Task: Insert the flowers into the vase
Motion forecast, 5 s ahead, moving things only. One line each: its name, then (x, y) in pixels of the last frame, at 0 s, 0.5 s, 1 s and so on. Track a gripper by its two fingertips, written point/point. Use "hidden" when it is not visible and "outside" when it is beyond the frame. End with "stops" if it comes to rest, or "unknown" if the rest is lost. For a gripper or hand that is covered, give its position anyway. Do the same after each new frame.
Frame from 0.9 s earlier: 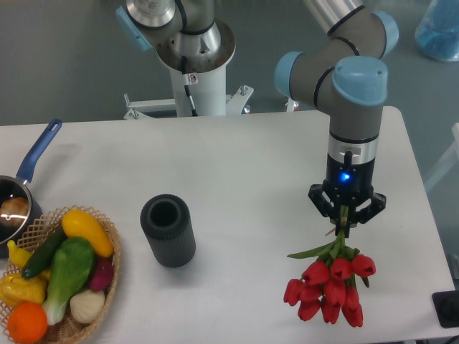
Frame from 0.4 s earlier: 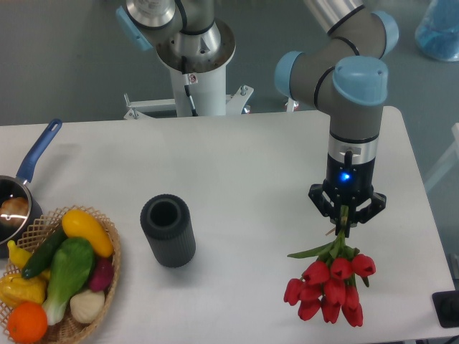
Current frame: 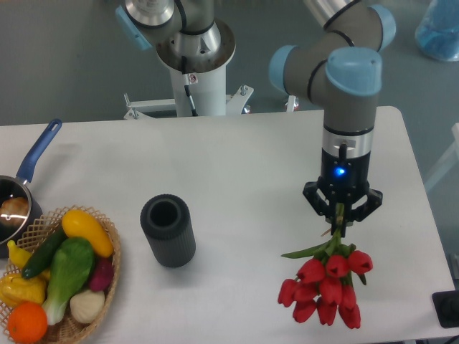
red tulip bouquet: (328, 279) (256, 282) (158, 263) (112, 230) (105, 213) (102, 197) (111, 177) (126, 168) (128, 159) (131, 160) (141, 163)
gripper: (346, 232)/(335, 230) (292, 250)/(280, 246) (207, 249)/(196, 242) (161, 231)/(152, 222) (153, 216)/(143, 207) (144, 212)/(136, 203) (144, 206)/(137, 196) (152, 202)/(146, 194) (147, 197)/(140, 188) (146, 198)/(140, 189) (149, 201)/(143, 192)

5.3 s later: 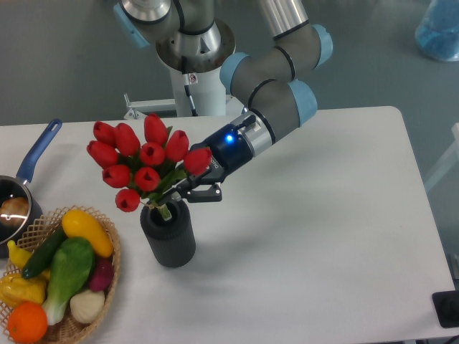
red tulip bouquet: (146, 164) (153, 175) (152, 179) (153, 187) (152, 191) (148, 203) (150, 204) (154, 199) (150, 201) stops
gripper: (160, 203)/(154, 195) (164, 210)/(158, 201) (162, 211)/(156, 202) (161, 212)/(154, 203) (161, 213)/(154, 203) (165, 216)/(155, 202) (183, 223)/(157, 189) (198, 222)/(170, 188) (267, 217)/(231, 190) (360, 190)/(314, 175) (419, 139)/(369, 135)

